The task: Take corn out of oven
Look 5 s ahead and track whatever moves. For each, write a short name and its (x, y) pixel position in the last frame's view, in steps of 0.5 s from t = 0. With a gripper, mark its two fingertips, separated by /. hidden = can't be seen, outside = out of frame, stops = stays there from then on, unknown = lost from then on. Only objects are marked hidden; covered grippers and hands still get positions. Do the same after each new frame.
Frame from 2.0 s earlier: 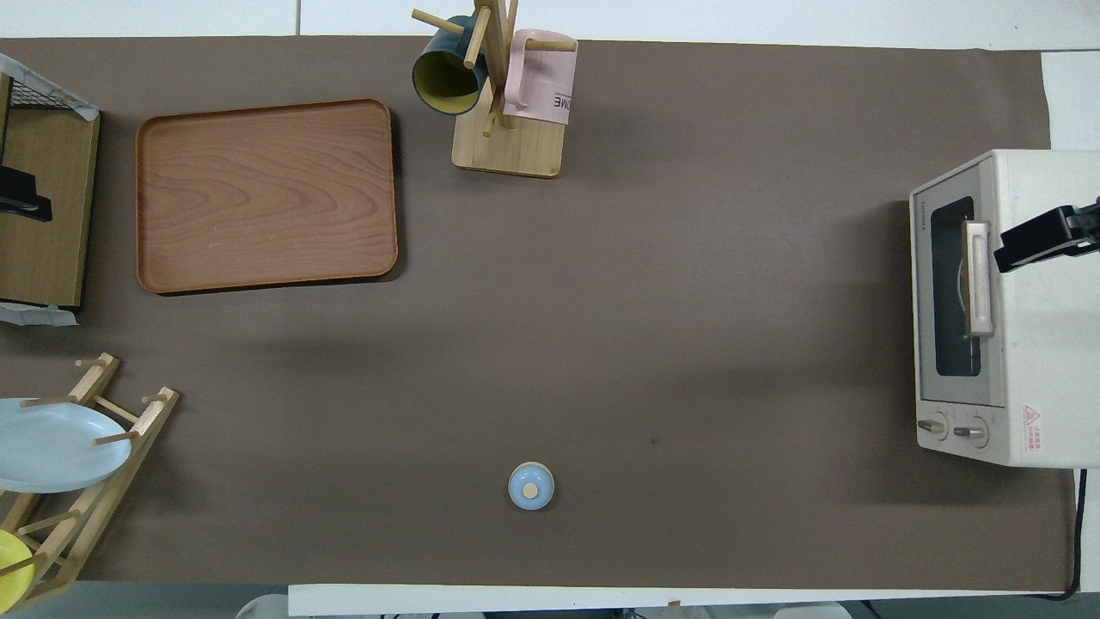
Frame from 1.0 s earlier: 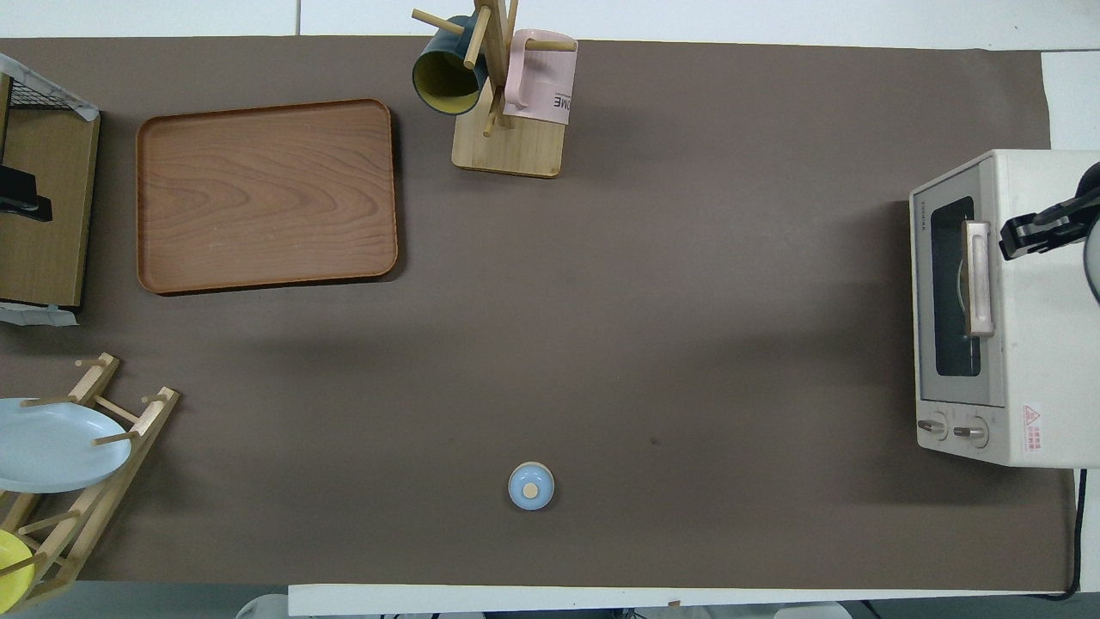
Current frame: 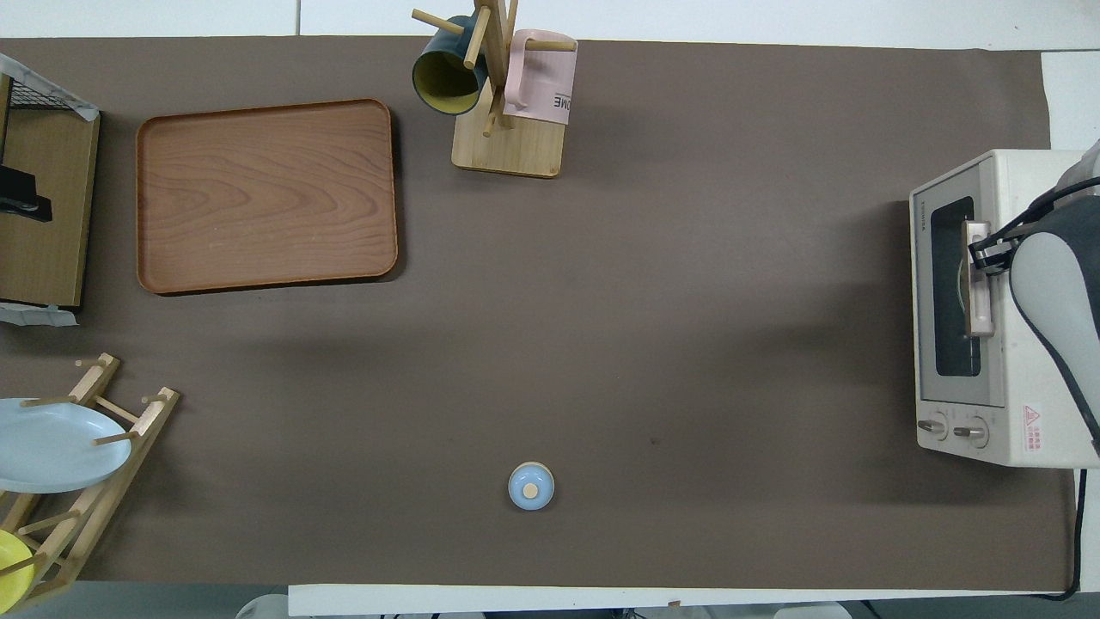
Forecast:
toaster oven door: (957, 284) (950, 284) (917, 286) (864, 292) stops
pale green plate: hidden hidden hidden (947, 294) (947, 294) (947, 294) (947, 294) hidden hidden (653, 277) (530, 310)
yellow corn cob: hidden hidden hidden (959, 311) (959, 311) hidden hidden hidden hidden (699, 250) (571, 302)
robot's right gripper: (992, 266)/(991, 266) (986, 265)/(985, 265) (887, 258)/(886, 258) (800, 249)/(799, 249) (807, 218)/(789, 221) (907, 241)/(868, 245) (902, 252)/(864, 256) (896, 263)/(877, 265) (786, 246)/(784, 246) (584, 275)/(582, 275) (457, 308)/(453, 307)

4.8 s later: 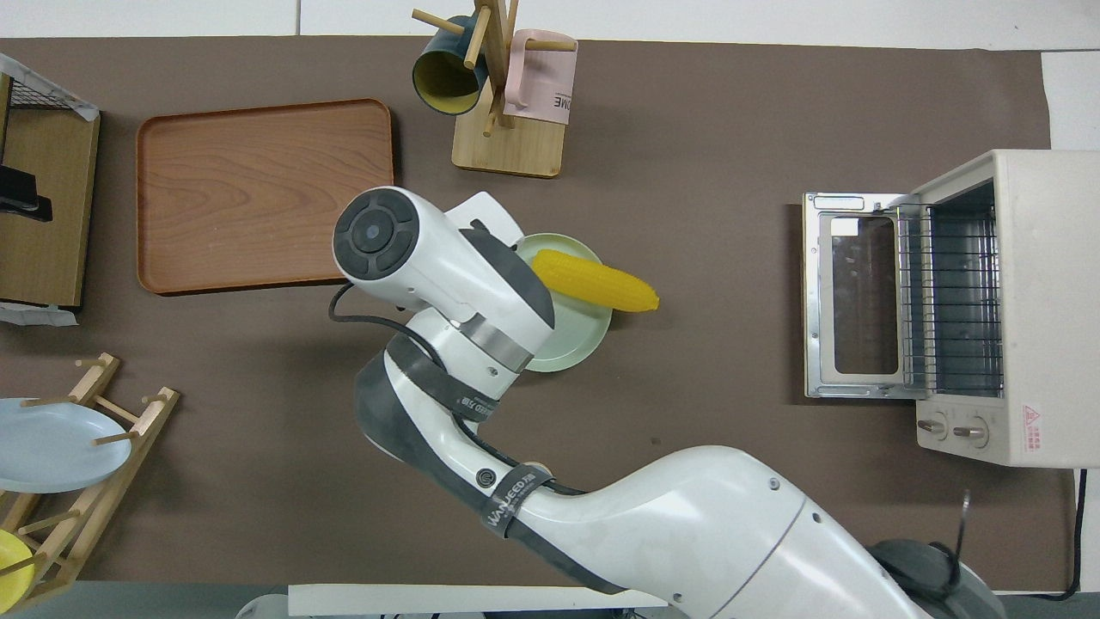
toaster oven door: (861, 296) (861, 296) (861, 296) (861, 296) (861, 296) (861, 296) (878, 294) (925, 288) (955, 284) stops
pale green plate: (543, 303) (510, 321) stops
yellow corn cob: (593, 280) (539, 334) (504, 340) (504, 342) (506, 337) (384, 268) (275, 208) (256, 196) (244, 189) stops
robot's left gripper: (35, 209)/outside (35, 209)/outside (93, 210)/(1, 228) (444, 293)/(378, 319) (527, 325)/(476, 349) (450, 256)/(419, 266) (260, 189)/(227, 191) (190, 178)/(113, 184) (77, 254)/outside (68, 261)/outside (68, 261)/outside
robot's right gripper: (483, 297)/(481, 297) (476, 296)/(456, 290) (718, 226)/(682, 224) (784, 271)/(783, 271) (799, 277)/(798, 277) (793, 276)/(792, 277) (794, 283)/(794, 284) (834, 273)/(834, 274) (984, 254)/(979, 256) (1048, 200)/(974, 220) (1089, 224)/(997, 238)

